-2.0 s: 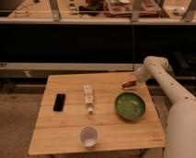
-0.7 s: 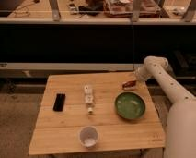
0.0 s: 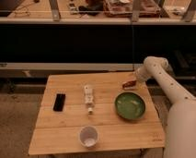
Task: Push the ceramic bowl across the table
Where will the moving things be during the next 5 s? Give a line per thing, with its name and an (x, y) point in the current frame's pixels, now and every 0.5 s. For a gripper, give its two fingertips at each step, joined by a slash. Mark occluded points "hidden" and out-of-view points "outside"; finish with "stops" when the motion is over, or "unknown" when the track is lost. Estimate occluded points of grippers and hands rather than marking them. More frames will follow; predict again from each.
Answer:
green ceramic bowl: (130, 106) (130, 106) (130, 106) (130, 106) (130, 106) (129, 107) (128, 107) (118, 113) (112, 121) (109, 124) (106, 128)
robot's right gripper: (135, 87)/(130, 75) (146, 89)/(139, 76) (154, 100)/(146, 87) (153, 99)/(146, 87) (153, 104)/(145, 91) (151, 106)/(143, 93) (143, 107)/(135, 95) (135, 110)/(125, 98) (128, 116)/(117, 106) (125, 119)/(114, 108) (122, 122)/(111, 111)

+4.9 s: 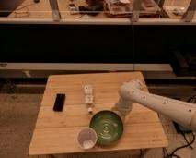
green ceramic bowl: (106, 128) (105, 129) (105, 129) (105, 129) (105, 129) (105, 129) (105, 129) (105, 129) (105, 129) (104, 129) (102, 127)
robot's right gripper: (123, 122)/(111, 111) (122, 123)/(110, 112) (123, 121)/(111, 109) (122, 120)/(111, 109) (131, 120)/(121, 108) (132, 121)/(128, 116) (131, 122)/(127, 117) (134, 128)/(129, 124) (131, 139)/(126, 135) (129, 141)/(124, 138) (122, 140)/(117, 137)

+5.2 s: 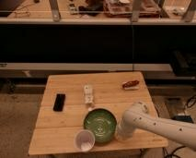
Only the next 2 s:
green ceramic bowl: (100, 125) (96, 123) (88, 120) (78, 118) (73, 117)
robot's right gripper: (120, 139)/(115, 136) (115, 134)/(110, 132) (108, 130)/(103, 127) (97, 128)/(92, 126) (88, 125)/(83, 124)

